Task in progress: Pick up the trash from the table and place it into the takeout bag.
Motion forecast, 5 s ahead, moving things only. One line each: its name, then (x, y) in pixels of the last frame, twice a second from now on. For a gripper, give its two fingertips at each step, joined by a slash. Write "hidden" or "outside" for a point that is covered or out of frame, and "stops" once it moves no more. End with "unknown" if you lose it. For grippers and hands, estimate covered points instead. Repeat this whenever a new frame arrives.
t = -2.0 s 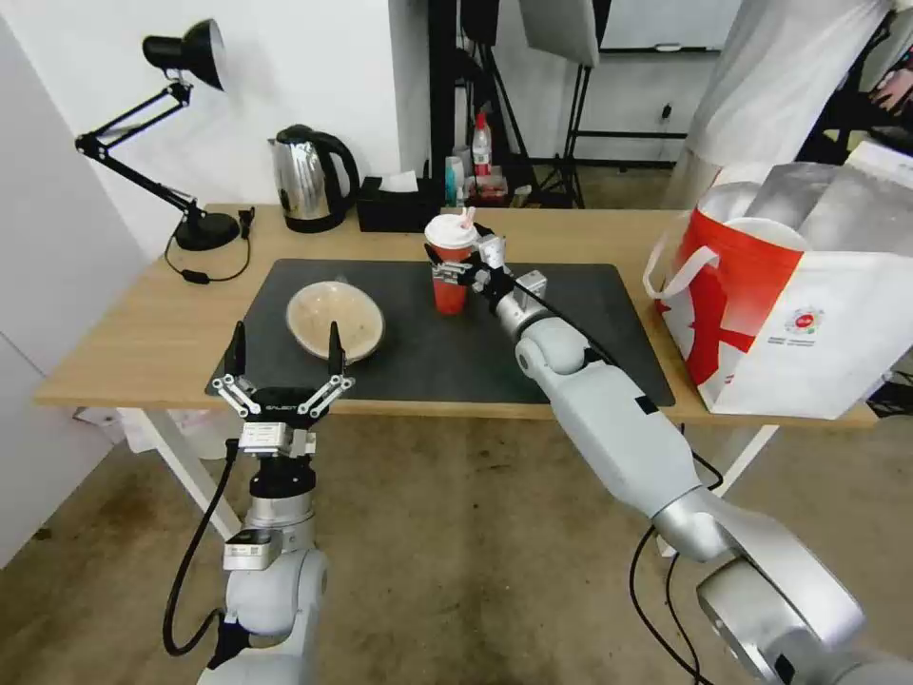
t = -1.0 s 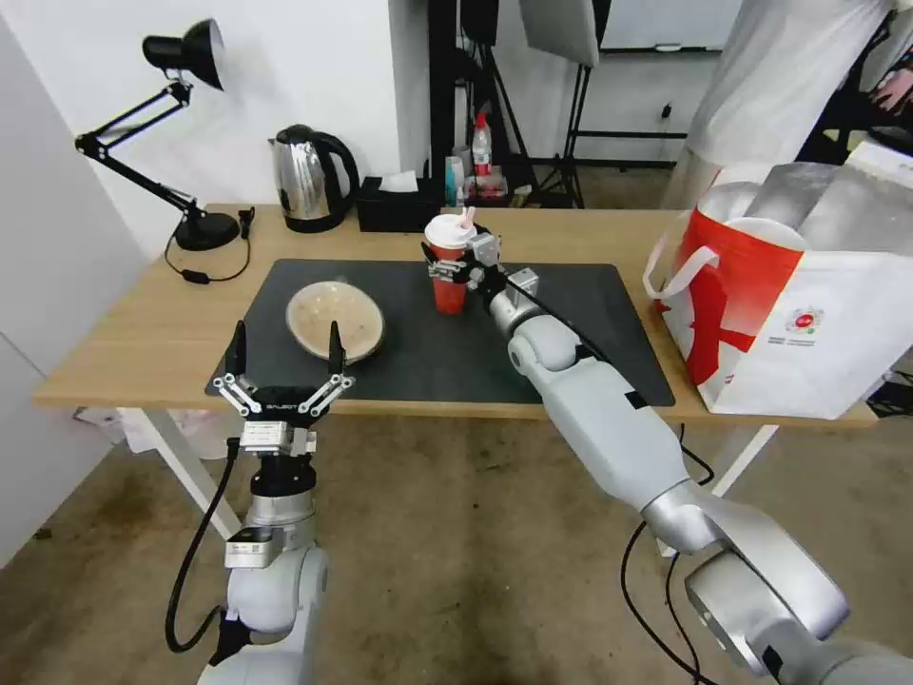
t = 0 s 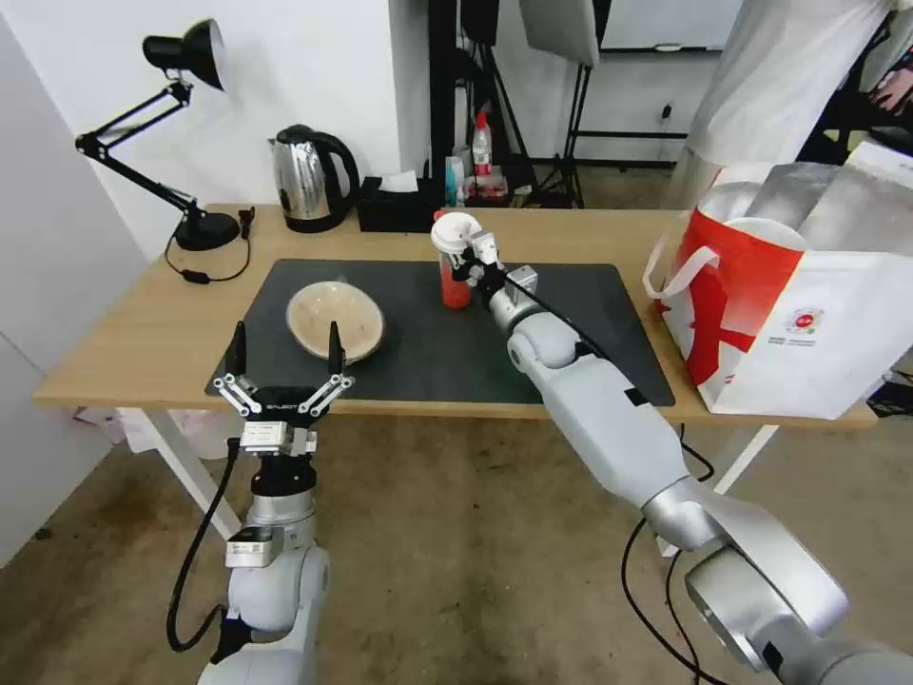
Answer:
red cup with white lid: (456, 258) (455, 238) (458, 213) (471, 177) (498, 130) (546, 79) (616, 37) (709, 29) (759, 49) (810, 70) (849, 92)
robot's left gripper: (244, 324)/(332, 325) (246, 322)/(335, 324) (242, 322)/(333, 324) (238, 319)/(329, 321) (236, 321)/(326, 322) (241, 323)/(331, 325) (251, 325)/(340, 328) (263, 323)/(350, 328) (275, 322)/(361, 328) (280, 322)/(365, 328) (272, 322)/(359, 328)
robot's right gripper: (448, 226)/(439, 230) (442, 208)/(436, 210) (447, 177)/(444, 179) (460, 136)/(458, 137) (478, 88)/(477, 88) (542, 24)/(540, 24) outside outside outside outside (861, 27)/(859, 28)

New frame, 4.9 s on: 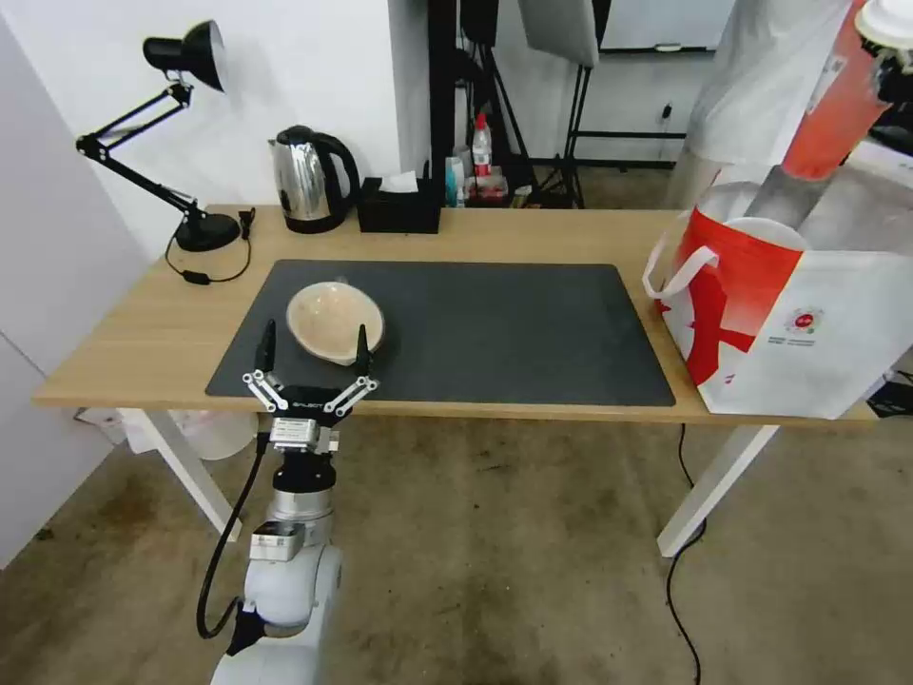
red cup with white lid: (850, 87) (845, 114) (833, 138) (826, 157) (827, 164) (825, 165) (820, 167) (814, 170) (809, 174) (807, 190) hidden
robot's left gripper: (275, 322)/(361, 328) (268, 324)/(355, 329) (254, 324)/(344, 328) (243, 323)/(335, 327) (238, 323)/(331, 327) (239, 324)/(331, 327) (239, 325)/(331, 328) (237, 325)/(328, 328) (236, 328)/(328, 330) stops
robot's right gripper: (866, 19)/(864, 20) (852, 60)/(850, 60) (830, 89)/(827, 90) (821, 115)/(819, 115) (823, 121)/(821, 121) (826, 111)/(824, 111) (824, 118)/(823, 118) (815, 128)/(813, 129) (805, 132)/(803, 132) (814, 137)/(779, 148) (845, 159)/(770, 189)

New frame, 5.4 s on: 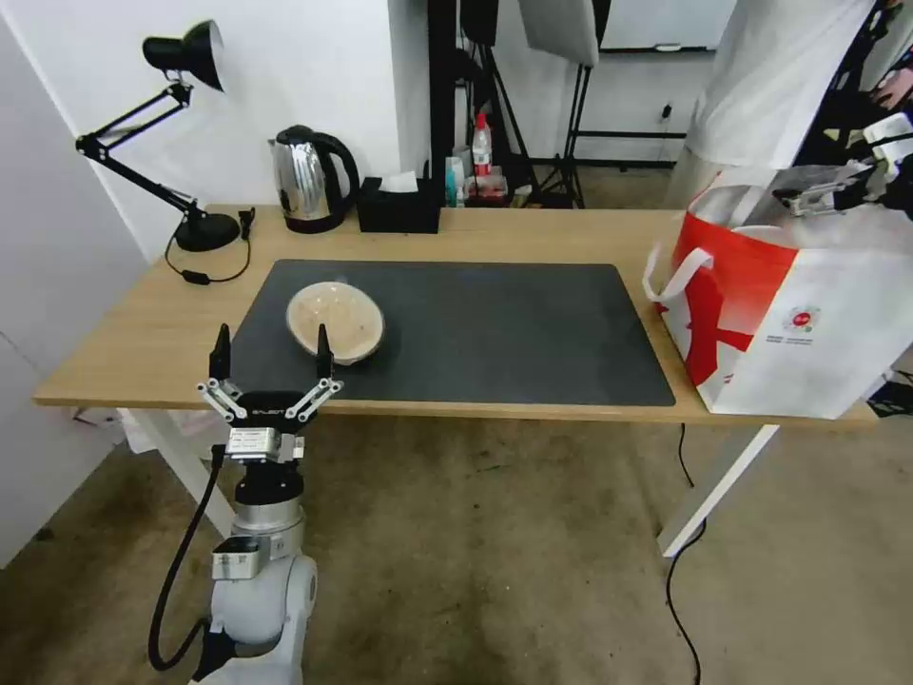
robot's left gripper: (228, 326)/(320, 327) (226, 325)/(319, 326) (217, 324)/(311, 324) (196, 320)/(295, 319) (186, 315)/(287, 314) (191, 313)/(292, 313) (200, 316)/(299, 315) (212, 320)/(309, 319) (221, 321)/(316, 323) (310, 323)/(391, 364) (342, 340)/(400, 396)
robot's right gripper: (852, 157)/(775, 191) (865, 116)/(781, 153) outside/(826, 54) outside/(831, 22) (896, 131)/(769, 149) (820, 257)/(700, 267) (779, 339)/(668, 348) (758, 358)/(651, 366) (754, 350)/(646, 358) (748, 344)/(641, 354) (746, 340)/(639, 351)

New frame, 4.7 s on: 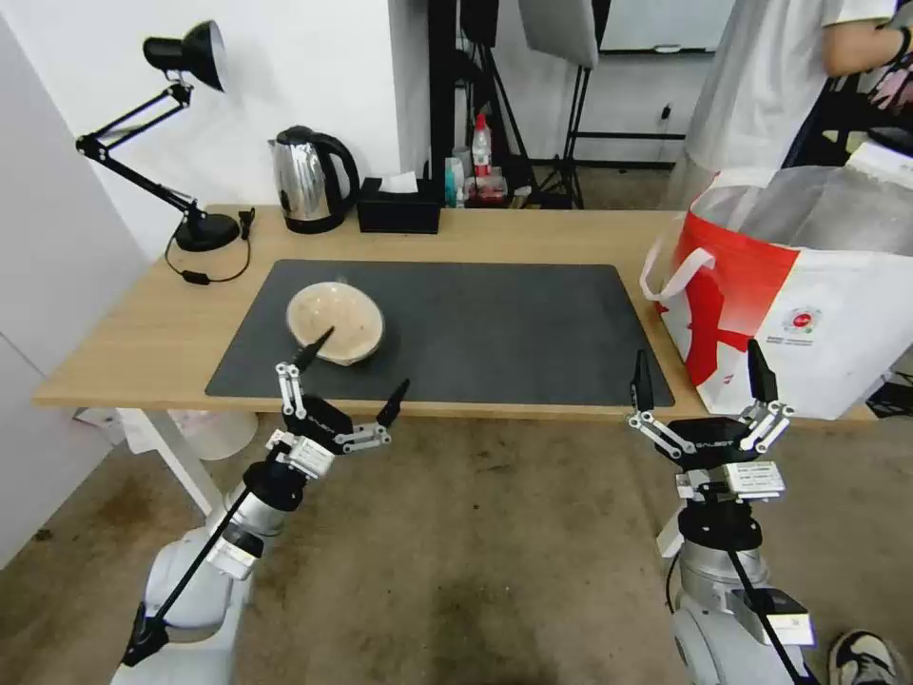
robot's left gripper: (335, 331)/(405, 382) (330, 340)/(386, 395) (307, 336)/(361, 390) (304, 337)/(355, 389) (305, 340)/(354, 392) (298, 348)/(344, 397) (292, 341)/(340, 391) (289, 339)/(336, 388) (278, 345)/(324, 391) (270, 341)/(316, 386) (256, 332)/(302, 375)
robot's right gripper: (748, 342)/(641, 353) (739, 339)/(634, 351) (731, 337)/(627, 349) (723, 329)/(619, 341) (722, 327)/(619, 339) (717, 325)/(615, 337) (714, 322)/(612, 335) (714, 320)/(611, 333) (699, 315)/(599, 329) stops

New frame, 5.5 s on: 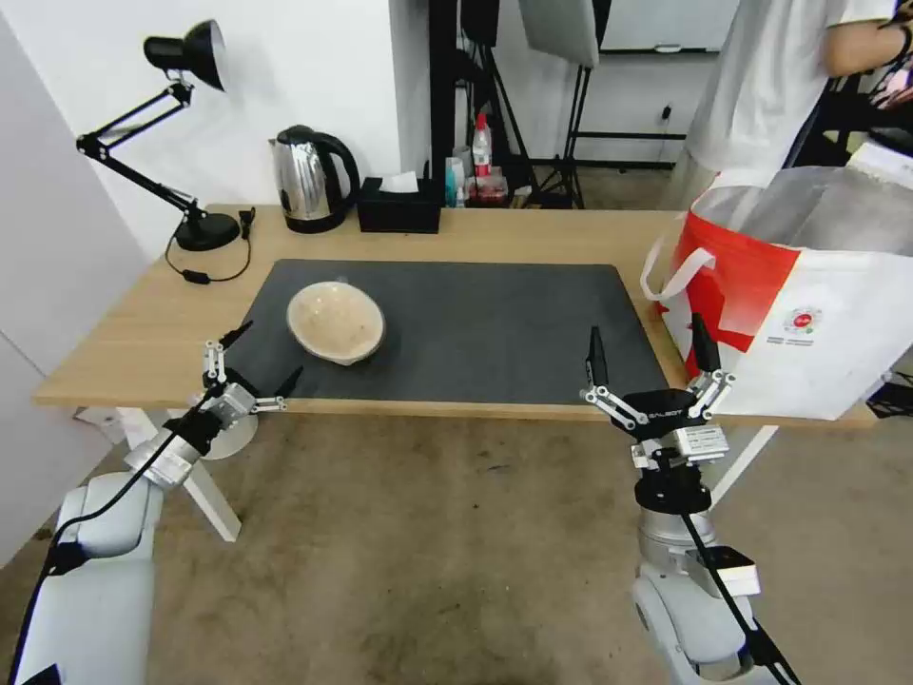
beige disposable bowl: (335, 322) (335, 322) (335, 322) (335, 322) (335, 318) (323, 314) (311, 312) (309, 309) (296, 278) (285, 202) (319, 135)
robot's left gripper: (251, 324)/(300, 368) (256, 320)/(304, 364) (270, 317)/(315, 363) (302, 317)/(341, 364) (318, 317)/(350, 361) (331, 334)/(343, 352) (337, 345)/(338, 345) (335, 345)/(335, 346) (326, 327)/(326, 327) (301, 242)/(301, 243) (279, 137)/(279, 137)
robot's right gripper: (692, 316)/(594, 329) (692, 314)/(594, 328) (691, 313)/(593, 328) (693, 313)/(595, 326) (695, 313)/(597, 326) (696, 313)/(599, 324) (696, 313)/(600, 323) (695, 313)/(599, 323) (696, 310)/(599, 320) (702, 314)/(602, 326) (705, 342)/(608, 356)

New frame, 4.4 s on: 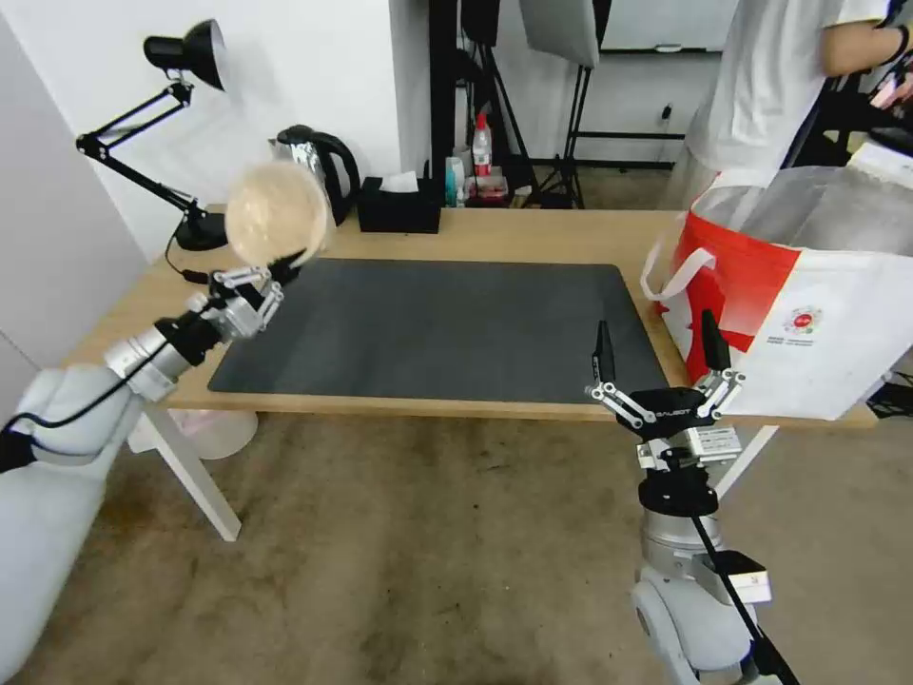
beige disposable bowl: (278, 216) (312, 148) (346, 81) (379, 14) (482, 12) (574, 34) (668, 63) (756, 98) (746, 124) (737, 150) (742, 154)
robot's left gripper: (306, 255)/(306, 255) (283, 158)/(283, 158) (304, 73)/(304, 74) (390, 54)/(391, 54) (439, 46)/(439, 46) (564, 58)/(564, 59) (656, 92)/(657, 92) (784, 155)/(784, 156) (773, 188)/(773, 189) (751, 189)/(751, 189) (754, 189)/(754, 189)
robot's right gripper: (702, 312)/(603, 324) (705, 336)/(606, 350) (717, 347)/(620, 359) (732, 339)/(633, 348) (737, 333)/(636, 342) (764, 324)/(659, 329) (790, 319)/(681, 320) (825, 323)/(713, 320) (843, 322)/(727, 317) stops

